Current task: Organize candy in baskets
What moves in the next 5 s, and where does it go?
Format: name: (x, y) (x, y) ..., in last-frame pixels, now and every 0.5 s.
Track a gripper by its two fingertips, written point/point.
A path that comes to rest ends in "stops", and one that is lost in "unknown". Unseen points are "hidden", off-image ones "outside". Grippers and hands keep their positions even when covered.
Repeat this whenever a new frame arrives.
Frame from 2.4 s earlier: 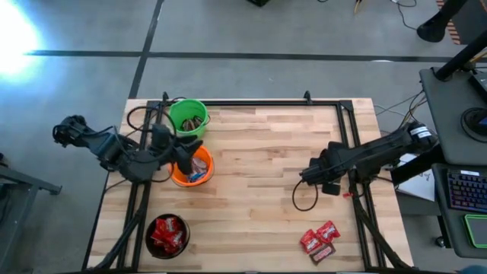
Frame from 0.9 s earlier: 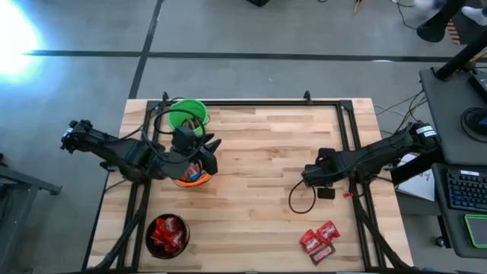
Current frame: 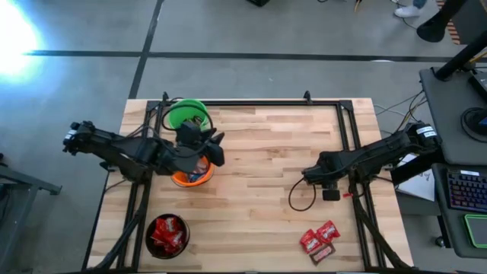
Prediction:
robot's right gripper: (326, 183)/(325, 177) (326, 185)/(325, 179) (325, 185)/(324, 179) (320, 184)/(318, 179) (318, 176)/(317, 171) (318, 176)/(318, 171) (317, 178)/(316, 173) (320, 179)/(319, 174) (319, 175)/(319, 175) (318, 173)/(318, 173) (312, 170)/(312, 170)

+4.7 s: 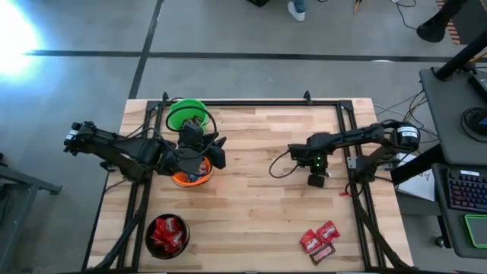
small brown wrapped candy: (325, 172) (320, 169) hidden (265, 125) (257, 121) (254, 121) stops
robot's left gripper: (219, 133)/(226, 136) (223, 139)/(229, 143) (225, 140)/(231, 146) (233, 134)/(238, 141) (237, 123)/(243, 130) (250, 117)/(259, 126) (251, 118)/(260, 127) (246, 113)/(256, 122) (246, 114)/(256, 123) (246, 113)/(256, 122) (251, 118)/(254, 121)
robot's right gripper: (319, 172)/(319, 172) (302, 163)/(302, 163) (273, 133)/(273, 133) (260, 120)/(260, 120) (254, 116)/(254, 116) (250, 118)/(250, 118) stops

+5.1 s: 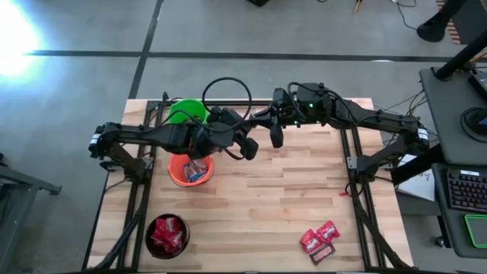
small brown wrapped candy: (253, 120) (253, 120) (253, 119) (244, 114) (219, 108) (200, 105) hidden hidden hidden (185, 124) (185, 123)
robot's left gripper: (252, 119)/(253, 120) (253, 121)/(253, 121) (253, 120)/(253, 120) (246, 116)/(246, 116) (219, 104)/(219, 104) (186, 101)/(186, 101) (180, 90)/(180, 90) (177, 97)/(177, 97) (181, 105)/(181, 106) (181, 105)/(188, 109) (208, 109)/(213, 114)
robot's right gripper: (249, 120)/(250, 120) (250, 121)/(250, 120) (249, 122)/(251, 115) (251, 120)/(255, 111) (257, 127)/(260, 118) (265, 132)/(269, 123) (280, 108)/(287, 101) (289, 94)/(296, 89) (289, 95)/(297, 89) (293, 100)/(301, 94) (312, 142)/(320, 136)

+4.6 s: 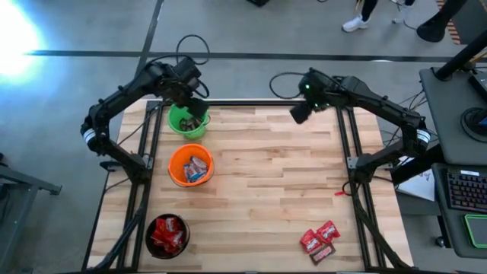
robot's left gripper: (188, 106)/(195, 110) (210, 111)/(215, 116) (226, 132)/(229, 139) (233, 141)/(237, 148) (247, 140)/(252, 145) (248, 156)/(254, 161) (253, 160)/(259, 165) (254, 159)/(261, 164) (255, 163)/(261, 168) (255, 164)/(262, 169) (258, 162)/(265, 167)
robot's right gripper: (298, 108)/(306, 102) (311, 149)/(318, 143) (319, 187)/(327, 180) (340, 216)/(342, 205) (359, 218)/(355, 207) (353, 214)/(350, 203) (344, 218)/(344, 208) (342, 226)/(342, 216) (340, 229)/(339, 219) (341, 229)/(337, 219) (339, 233)/(335, 223)

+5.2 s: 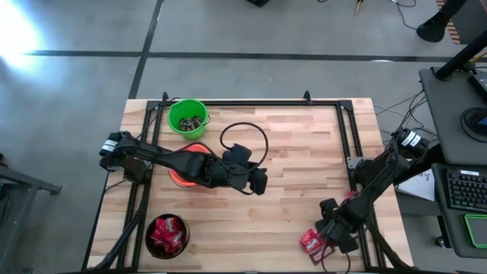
red candy packet: (328, 231) hidden hidden hidden hidden (309, 218) (294, 195) (286, 179) (281, 177) (277, 177) (277, 176)
robot's left gripper: (260, 164)/(266, 168) (261, 167)/(267, 171) (261, 167)/(268, 171) (261, 167)/(268, 172) (261, 175)/(267, 180) (260, 188)/(266, 193) (268, 189)/(273, 195) (269, 175)/(276, 183) (272, 169)/(279, 177) (275, 172)/(283, 180) (279, 175)/(280, 176)
robot's right gripper: (337, 237)/(332, 227) (334, 237)/(329, 227) (327, 239)/(323, 230) (326, 235)/(325, 233) (326, 232)/(325, 231) (312, 220)/(312, 219) (295, 192)/(295, 191) (288, 177)/(288, 176) (279, 180)/(279, 179) (276, 178)/(276, 177) (278, 175)/(278, 174)

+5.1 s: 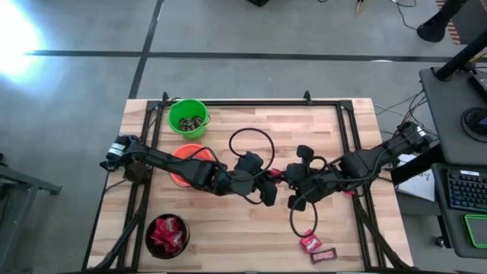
red candy packet: (277, 176) (276, 175) (247, 178) (220, 180) hidden (174, 225) (176, 226) hidden hidden hidden hidden
robot's left gripper: (279, 175)/(280, 175) (279, 175)/(279, 175) (268, 173)/(268, 173) (219, 184)/(219, 184) (181, 212)/(181, 212) (168, 232)/(169, 232) (167, 234)/(176, 237) (210, 229)/(217, 233) (225, 234)/(231, 239) (229, 231)/(235, 236) (234, 230)/(241, 234)
robot's right gripper: (278, 175)/(278, 174) (281, 177)/(282, 170) (290, 177)/(293, 164) (305, 180)/(308, 168) (306, 182)/(309, 170) (306, 183)/(309, 171) (310, 189)/(313, 177) (327, 219)/(331, 208) (339, 241)/(342, 228) (339, 249)/(340, 236) (341, 259)/(341, 246)

